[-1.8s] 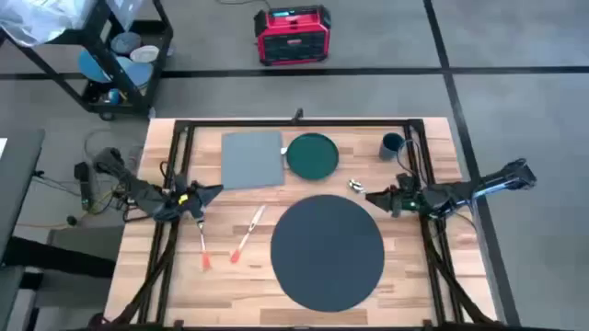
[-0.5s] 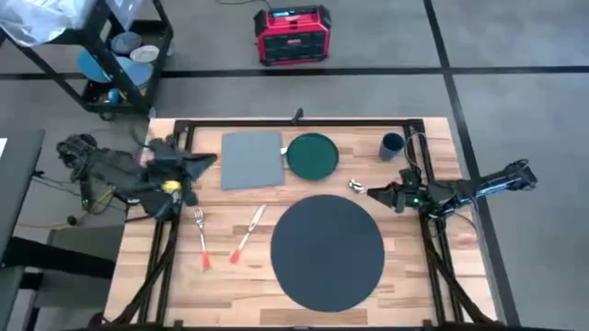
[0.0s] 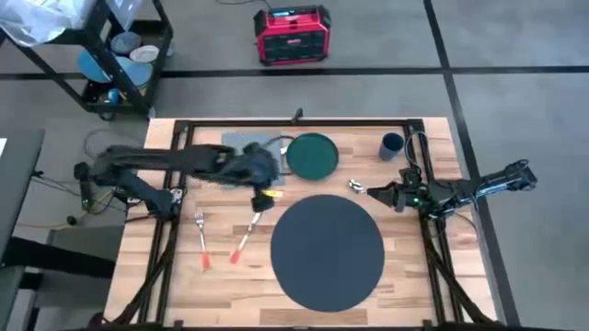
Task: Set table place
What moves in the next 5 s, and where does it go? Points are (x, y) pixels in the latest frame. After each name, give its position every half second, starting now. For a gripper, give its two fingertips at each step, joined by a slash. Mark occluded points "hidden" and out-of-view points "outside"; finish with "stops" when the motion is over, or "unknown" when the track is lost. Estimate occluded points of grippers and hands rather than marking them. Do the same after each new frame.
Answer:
knife with orange handle: (248, 234) (248, 234) (248, 234) (250, 236) (253, 234) (254, 231) (255, 234) (256, 237) (258, 242) (262, 246) (264, 249)
left gripper: (264, 190)/(268, 181) (255, 211)/(268, 204) (246, 226)/(262, 225) (244, 230)/(259, 236) (248, 230)/(257, 235) (251, 231)/(255, 234) (252, 233)/(256, 236) (253, 235)/(257, 239) (256, 239)/(261, 242) (259, 243)/(264, 247) (262, 246)/(266, 249)

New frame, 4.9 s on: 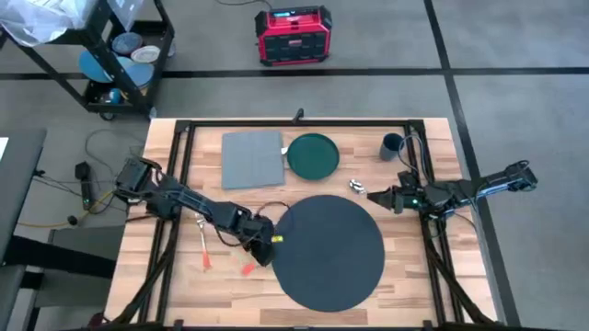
knife with orange handle: (264, 250) (261, 246) (259, 243) (256, 239) (257, 235) (258, 230) stops
left gripper: (262, 246)/(267, 250) (259, 242)/(264, 246) (256, 238)/(262, 242) (252, 234)/(260, 237) (249, 228)/(259, 229) (246, 221)/(258, 221) (243, 214)/(258, 213) (247, 217)/(262, 218) (250, 220)/(267, 222) (254, 222)/(271, 227) (253, 225)/(267, 232)

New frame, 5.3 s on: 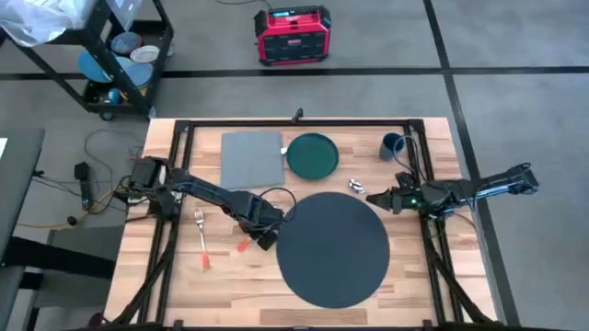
knife with orange handle: (260, 226) (266, 226) (344, 219) (350, 226) stops
round dark placemat: (332, 250) (332, 250) (337, 250) (337, 250) (337, 250) (337, 250) (337, 250) (332, 250) (326, 238) stops
left gripper: (254, 224)/(266, 232) (261, 225)/(267, 230) (277, 236)/(282, 232) (284, 237)/(288, 227) (283, 246)/(287, 234) (282, 252)/(285, 245) (281, 255)/(283, 251) (279, 243)/(282, 240) (282, 217)/(285, 213) (282, 233)/(287, 227) (281, 244)/(285, 239)
right gripper: (365, 197)/(365, 200) (365, 197)/(365, 200) (366, 198)/(366, 200) (366, 200)/(366, 203) (374, 208)/(375, 211) (373, 215)/(375, 220) (374, 219)/(376, 222) (375, 230)/(378, 232) (378, 238)/(380, 240) (372, 222)/(374, 226) (368, 219)/(371, 222)

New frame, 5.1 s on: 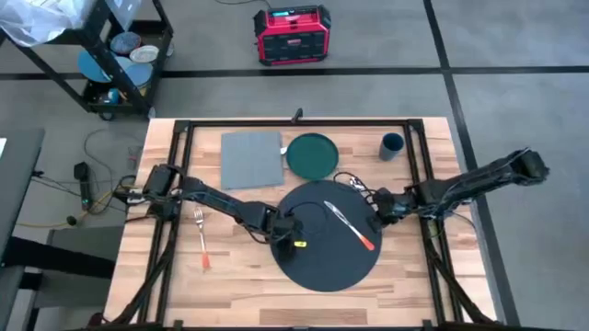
round dark placemat: (325, 235) (325, 235) (320, 230) (317, 228) stops
spoon with orange handle: (373, 195) (373, 195) (375, 193) (375, 193) (375, 193) (375, 193) (375, 193) (375, 193) (375, 193) (368, 198) (361, 204)
left gripper: (281, 246)/(284, 241) (281, 245)/(283, 241) (280, 232)/(283, 228) (279, 236)/(283, 230) (277, 236)/(280, 232) (278, 229)/(281, 224) (279, 223)/(282, 218) stops
right gripper: (368, 219)/(371, 222) (372, 228)/(375, 231) (376, 236)/(379, 239) (364, 216)/(366, 221) (361, 220)/(364, 224) (365, 223)/(369, 227) (374, 208)/(379, 214) (375, 194)/(382, 201) (375, 191)/(372, 198) (369, 197)/(365, 202) (362, 203)/(359, 206)

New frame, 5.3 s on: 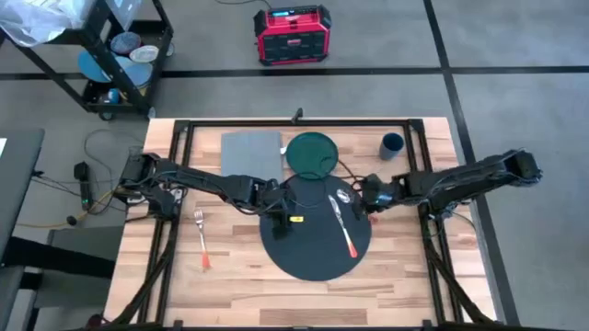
spoon with orange handle: (357, 207) (347, 220) (343, 223) stops
right gripper: (358, 206)/(355, 209) (356, 210)/(351, 215) (352, 208)/(345, 215) (345, 210)/(339, 216) (343, 209)/(338, 215) (343, 204)/(341, 210) stops

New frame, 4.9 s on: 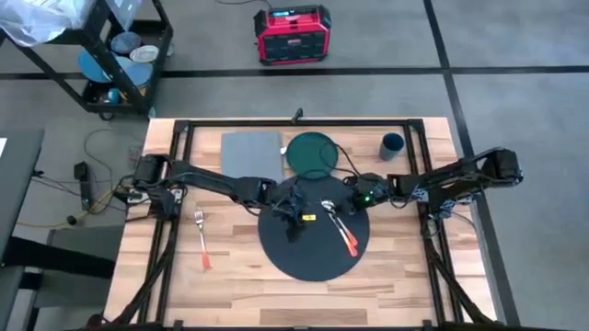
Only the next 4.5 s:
spoon with orange handle: (340, 222) (340, 222) (340, 222) (340, 222) (340, 222) (346, 220) (352, 218) (346, 220) (340, 222) (339, 222)
right gripper: (339, 204)/(338, 209) (345, 200)/(345, 206) (345, 208)/(341, 214) (342, 211)/(335, 217) (339, 212)/(330, 218) (345, 212)/(339, 216) (351, 211)/(347, 214) (346, 213)/(341, 217) (341, 214)/(335, 219) (340, 212)/(332, 218)

